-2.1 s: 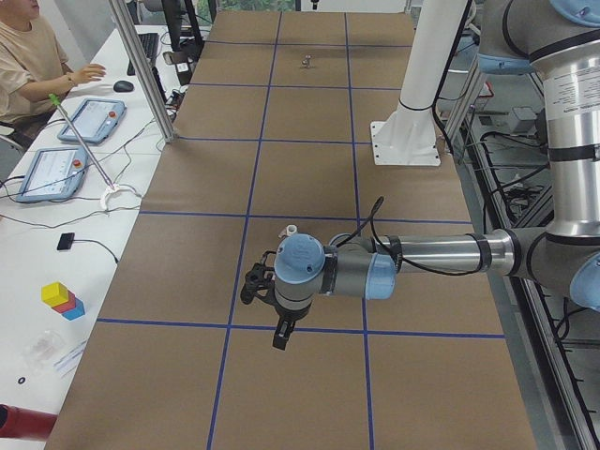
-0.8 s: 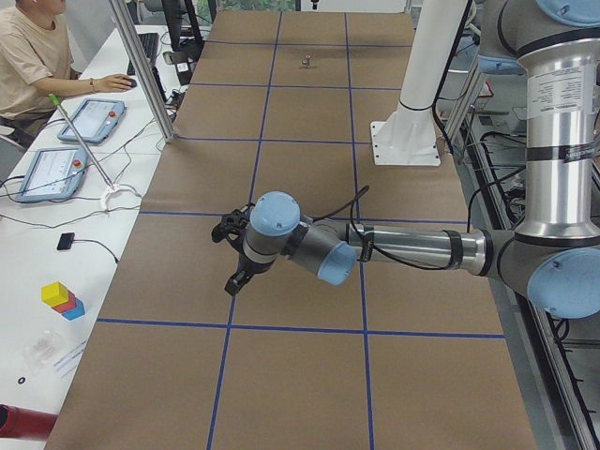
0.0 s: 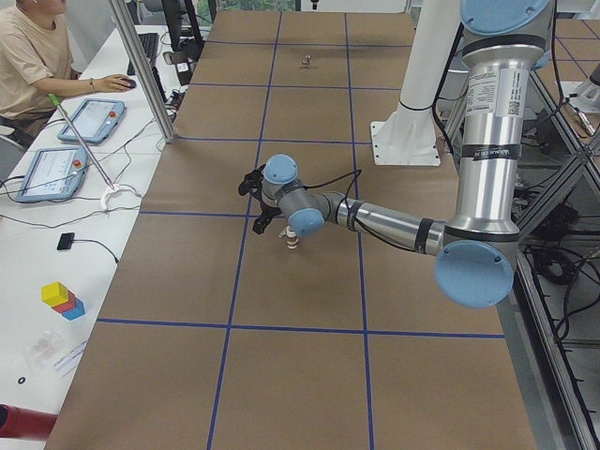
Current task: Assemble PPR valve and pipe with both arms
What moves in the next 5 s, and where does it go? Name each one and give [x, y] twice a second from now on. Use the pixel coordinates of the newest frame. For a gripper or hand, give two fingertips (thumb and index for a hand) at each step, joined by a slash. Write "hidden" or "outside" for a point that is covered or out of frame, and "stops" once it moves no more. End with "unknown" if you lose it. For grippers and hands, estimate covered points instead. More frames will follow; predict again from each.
white PPR valve: [291, 236] [291, 236] [291, 236] [292, 232] [293, 226] [295, 221] [294, 192] [293, 155] [293, 136] [295, 132] [296, 131]
hand on the left: [126, 78]/[135, 82] [126, 78]/[135, 82] [122, 63]/[131, 63] [128, 54]/[137, 54] [137, 48]/[146, 48] [146, 42]/[155, 42] [140, 53]/[150, 54] [130, 70]/[140, 73] [126, 78]/[135, 82] [126, 78]/[135, 82] [117, 65]/[126, 69]
robot's left gripper: [259, 230]/[275, 210] [273, 242]/[289, 224] [280, 245]/[295, 226] [284, 244]/[299, 226] [287, 241]/[297, 229] [291, 231]/[298, 222] [288, 195]/[293, 186] [288, 152]/[292, 143] [291, 134]/[293, 126] stops

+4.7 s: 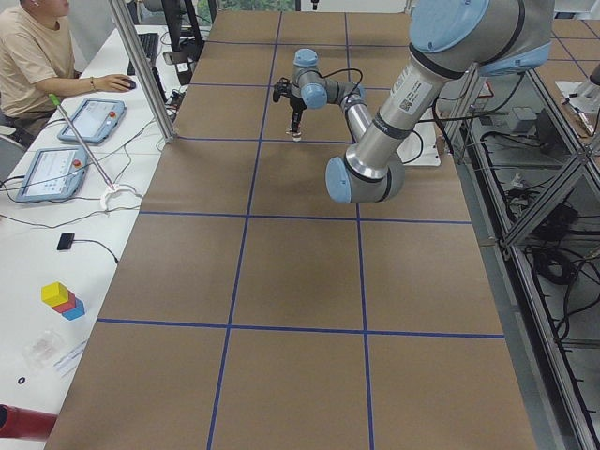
hand on the left: [126, 78]/[135, 82] [111, 56]/[119, 60] [96, 35]/[104, 39] [85, 19]/[92, 22] outside outside [117, 75]/[126, 75] [111, 71]/[120, 72] [105, 66]/[113, 68] [90, 76]/[97, 80] [63, 105]/[67, 111]
robot's left gripper: [294, 132]/[297, 125] [295, 134]/[298, 127] [297, 135]/[300, 126] [296, 130]/[301, 115] [292, 120]/[300, 105] [275, 137]/[287, 124] [253, 159]/[270, 147] [251, 174]/[270, 161] [255, 187]/[273, 173] stops
robot's right gripper: [316, 12]/[314, 5] [316, 12]/[314, 5] [316, 12]/[314, 5] [316, 12]/[314, 5] [315, 9]/[313, 3] [313, 5]/outside [310, 4]/outside [308, 16]/[305, 10] [314, 28]/[310, 22] [318, 43]/[313, 36] [312, 58]/[308, 51]

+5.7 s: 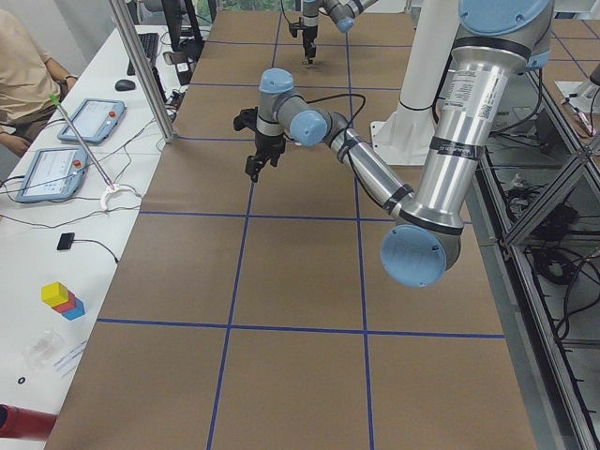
small metal pipe fitting: [307, 61] [307, 62] [301, 66] [293, 70] [286, 76] [292, 94] [297, 109] [296, 114] [295, 117] stops
hand on the left: [27, 143]/[27, 152] [27, 142]/[28, 151] [27, 142]/[28, 150] [27, 142]/[28, 151] [27, 143]/[27, 152] [27, 143]/[27, 152] [27, 142]/[27, 151] [28, 140]/[28, 149] [29, 129]/[29, 138] [29, 96]/[33, 103] [28, 63]/[37, 69]
hand on the right: [69, 85]/[73, 90] [69, 85]/[73, 90] [69, 85]/[73, 90] [69, 85]/[73, 90] [69, 85]/[73, 90] [69, 85]/[73, 90] [69, 85]/[73, 90] [69, 85]/[73, 90] [64, 82]/[67, 87] [45, 71]/[42, 75] [26, 59]/[17, 64]
robot's left gripper: [255, 181]/[273, 168] [254, 181]/[273, 167] [254, 183]/[272, 169] [242, 207]/[261, 191] [234, 274]/[257, 252] [256, 314]/[277, 287] [262, 318]/[282, 290] stops
robot's right gripper: [312, 65]/[308, 60] [310, 65]/[309, 62] [307, 65]/[306, 62] [292, 68]/[291, 66] [289, 77]/[289, 75] [295, 93]/[297, 90] [300, 109]/[301, 105] [298, 116]/[299, 112] stops

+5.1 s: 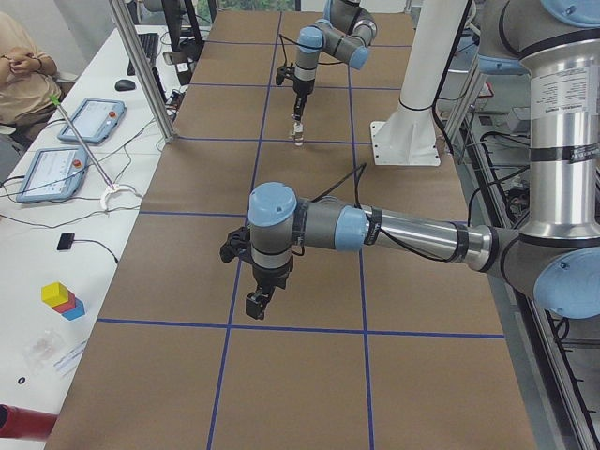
hand on the left: [28, 56]/[37, 61] [26, 51]/[35, 57] [24, 46]/[33, 53] [22, 41]/[31, 49] [22, 38]/[30, 44] [22, 35]/[28, 39] [21, 36]/[26, 40] [19, 36]/[23, 39] [8, 34]/[6, 25] [7, 32]/[6, 21] [8, 32]/[7, 21]
hand on the right: [22, 56]/[11, 61] [20, 51]/[10, 56] [19, 47]/[8, 51] [19, 43]/[8, 46] [21, 43]/[13, 43] [24, 42]/[18, 40] [24, 39]/[17, 36] [23, 37]/[16, 33] [16, 41]/[9, 34] [18, 35]/[13, 25] [18, 36]/[13, 26]
robot's right gripper: [299, 121]/[300, 117] [298, 122]/[300, 118] [298, 122]/[300, 118] [298, 122]/[300, 118] [298, 123]/[299, 119] [298, 123]/[299, 119] [298, 123]/[299, 119] [298, 123]/[299, 119] [297, 125]/[300, 115] [293, 120]/[298, 109] [282, 85]/[287, 73]

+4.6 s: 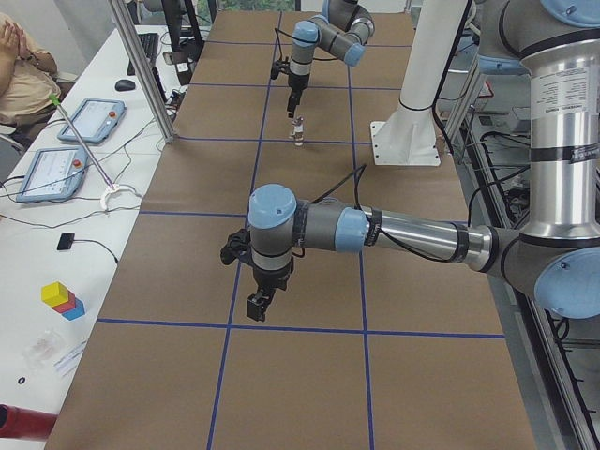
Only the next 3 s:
robot's left gripper: [261, 318]/[281, 290] [265, 324]/[283, 294] [281, 319]/[291, 286] [283, 323]/[291, 289] [290, 328]/[297, 293] [297, 331]/[303, 296] [297, 331]/[303, 296]
robot's right gripper: [292, 119]/[297, 107] [280, 79]/[285, 67] [276, 42]/[275, 31] [293, 16]/[290, 6] [315, 8]/outside [322, 9]/outside [324, 10]/[324, 0]

